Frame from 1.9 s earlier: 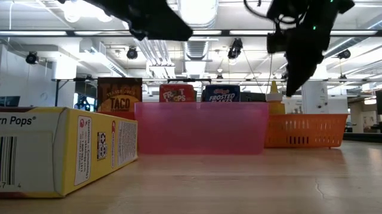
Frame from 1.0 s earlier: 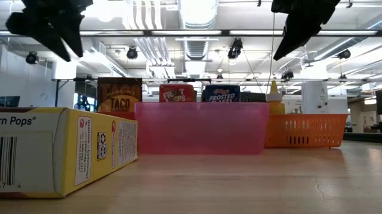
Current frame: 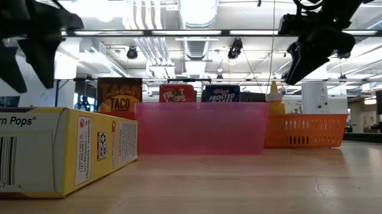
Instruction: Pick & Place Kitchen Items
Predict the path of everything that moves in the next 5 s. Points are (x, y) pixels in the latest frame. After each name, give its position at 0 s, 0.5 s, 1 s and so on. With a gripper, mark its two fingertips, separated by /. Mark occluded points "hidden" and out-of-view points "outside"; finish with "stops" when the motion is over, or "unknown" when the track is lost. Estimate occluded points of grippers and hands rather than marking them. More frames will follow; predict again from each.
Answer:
spice jar with purple label: hidden hidden hidden hidden hidden hidden (31, 80) (56, 17) hidden hidden hidden
robot's left gripper: (24, 87)/(50, 84) (12, 95)/(42, 94) outside/(32, 113) (5, 133)/(36, 132) outside/(28, 148) outside/(28, 141) (38, 109)/(58, 102) (95, 5)/outside outside outside outside
robot's right gripper: (290, 85)/(288, 84) (286, 82)/(282, 81) (286, 82)/(282, 81) (286, 82)/(282, 81) (284, 81)/(281, 80) (282, 80)/(281, 80) (277, 77)/(276, 77) (251, 19)/(249, 21) outside outside outside

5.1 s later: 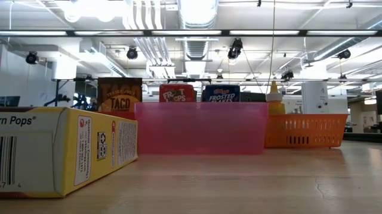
spice jar with purple label: hidden hidden hidden hidden hidden hidden (298, 11) (298, 11) (294, 12) (286, 9) (283, 7)
robot's left gripper: outside outside outside outside outside outside (231, 1)/outside (249, 5)/outside (257, 13)/outside (255, 17)/outside (257, 13)/outside
robot's right gripper: outside outside outside outside outside outside/(290, 19) (322, 22)/(303, 42) (319, 31)/(301, 48) (314, 34)/(298, 50) (301, 27)/(286, 42) (301, 26)/(286, 42)

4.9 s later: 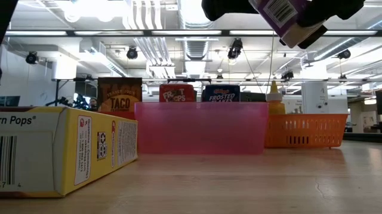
spice jar with purple label: (284, 7) (282, 8) (223, 23) (163, 37) (122, 54) (109, 74) (95, 91) (97, 101) (99, 111) stops
robot's left gripper: (256, 15)/outside (255, 14)/outside (181, 52)/(181, 41) (135, 42)/(135, 31) (117, 51)/(116, 42) (106, 63)/(104, 57) (95, 76)/(91, 73) (95, 87)/(92, 82) (93, 101)/(90, 97) (93, 101)/(90, 94) (95, 83)/(96, 69)
robot's right gripper: (301, 26)/(286, 42) (309, 19)/(284, 44) (342, 37)/(315, 63) (344, 22)/(322, 47) (342, 26)/(323, 46) (340, 30)/(324, 47) (339, 31)/(325, 46) (337, 33)/(326, 44) (335, 35)/(328, 43) (333, 37)/(329, 40) (332, 37)/(329, 40)

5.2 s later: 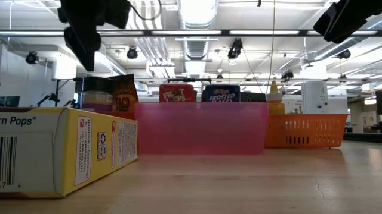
robot's left gripper: (90, 71)/(92, 55) (96, 42)/(101, 17) (99, 27)/outside (109, 29)/(114, 8) (110, 29)/(114, 8) (109, 32)/(112, 13) stops
robot's right gripper: (333, 36)/(328, 40) (333, 34)/(326, 41) (300, 40)/(298, 45) (277, 71)/(278, 73) (254, 92)/(257, 94) (245, 103)/(248, 104) (249, 100)/(253, 101) (244, 103)/(247, 103) (246, 105)/(248, 105) (249, 105)/(250, 105) (269, 74)/(269, 75)

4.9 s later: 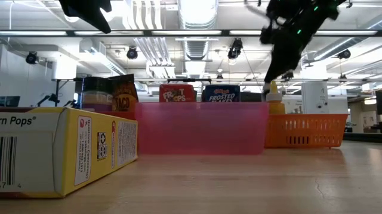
dark squeeze bottle with white collar: (268, 100) (297, 69) (309, 64) (314, 84) (315, 106) (313, 116) stops
robot's left gripper: (109, 32)/(111, 13) (109, 32)/(111, 13) (109, 32)/(111, 13) (109, 32)/(111, 13) (109, 32)/(111, 13) (109, 32)/(112, 13) (109, 32)/(112, 13) (98, 33)/(105, 9) (74, 67)/(97, 49) (125, 40)/(161, 14) (122, 57)/(158, 38)
robot's right gripper: (265, 84)/(265, 84) (297, 46)/(296, 47) (308, 40)/(307, 41) (312, 58)/(311, 59) (311, 79)/(310, 80) (310, 91)/(309, 92) (307, 80)/(303, 84) (307, 48)/(304, 51) (314, 18)/(314, 22) (330, 0)/(329, 6) outside/(334, 3)

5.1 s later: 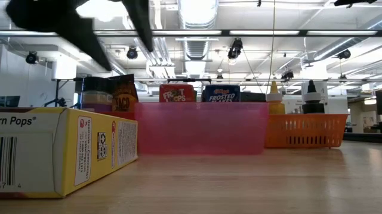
yellow Corn Pops cereal box: (53, 149) (53, 149) (53, 149) (53, 149) (57, 150) (52, 149) (41, 149) (34, 149) (40, 143) (87, 117) (143, 82)
robot's left gripper: (112, 66)/(150, 48) (45, 83)/(114, 61) (43, 104)/(118, 86) (41, 114)/(117, 98) (64, 122)/(137, 107) (67, 145)/(135, 139) (57, 157)/(119, 158) (59, 152)/(118, 154) (67, 151)/(118, 151) (115, 131)/(164, 119) (157, 96)/(201, 77)

